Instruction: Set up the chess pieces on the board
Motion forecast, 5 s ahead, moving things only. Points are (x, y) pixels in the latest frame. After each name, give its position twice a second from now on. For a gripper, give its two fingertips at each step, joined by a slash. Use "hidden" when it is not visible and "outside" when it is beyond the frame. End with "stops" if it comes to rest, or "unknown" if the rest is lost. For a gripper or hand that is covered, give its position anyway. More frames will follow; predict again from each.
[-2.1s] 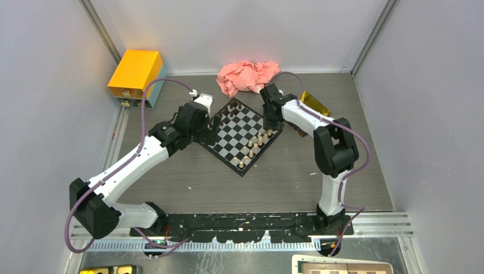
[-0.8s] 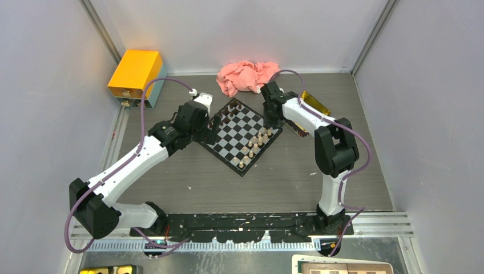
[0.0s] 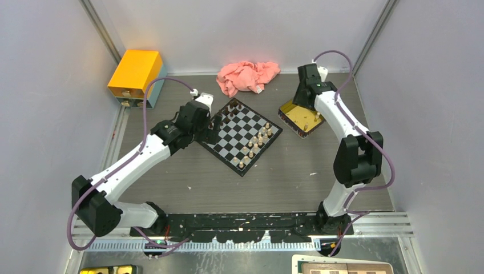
robot's right gripper: (299, 104)/(308, 107) (315, 110)/(323, 114) (317, 109)/(325, 113) (316, 110)/(322, 114) stops

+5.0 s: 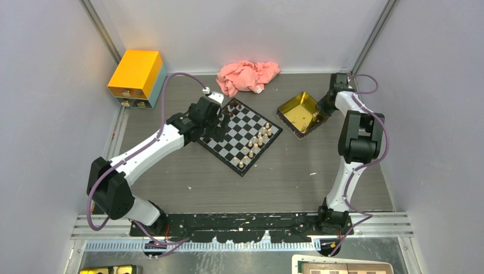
light wooden chess piece: (315, 116) (312, 108) (284, 109) (273, 119) (273, 125) stops
robot's right gripper: (317, 112)/(319, 113) (314, 105)/(315, 107) (284, 103)/(286, 105) (272, 116)/(274, 116) (275, 125)/(277, 125) (274, 122)/(277, 122) (274, 123)/(277, 123) (273, 125)/(276, 125) (272, 125)/(277, 126) (273, 117)/(280, 118) (302, 108)/(308, 110)

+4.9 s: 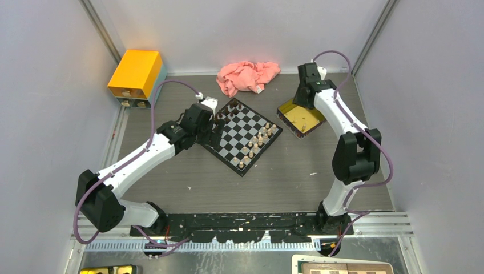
robot's left gripper: (195, 132)/(218, 139) (196, 132)/(218, 139) (196, 132)/(218, 139) (196, 132)/(218, 139) (195, 133)/(218, 139) (195, 134)/(218, 140) (195, 134)/(217, 140) (192, 135)/(215, 140) (185, 138)/(209, 143) (182, 139)/(205, 144) (180, 141)/(203, 146)
robot's right gripper: (298, 105)/(305, 107) (304, 119)/(310, 121) (303, 122)/(309, 124) (303, 123)/(308, 125) (304, 124)/(307, 126) (304, 126)/(306, 127) (305, 119)/(307, 120) (298, 105)/(300, 106) (259, 115)/(261, 115) (237, 134)/(239, 134) (235, 142)/(237, 142)

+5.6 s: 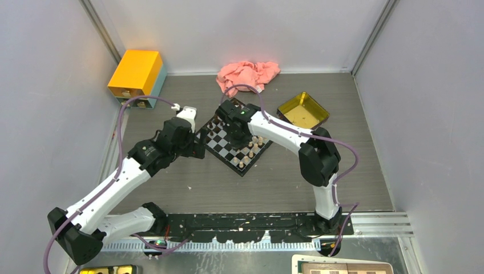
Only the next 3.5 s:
robot's left gripper: (180, 142)/(204, 147) (180, 142)/(204, 147) (180, 142)/(204, 147) (180, 142)/(204, 148) (180, 143)/(204, 148) (180, 143)/(204, 148) (180, 143)/(204, 148) (174, 130)/(199, 133)
robot's right gripper: (237, 150)/(239, 149) (238, 154)/(240, 153) (239, 156)/(241, 155) (239, 155)/(242, 154) (239, 155)/(241, 154) (239, 156)/(243, 154) (236, 150)/(241, 148) (268, 107)/(276, 107)

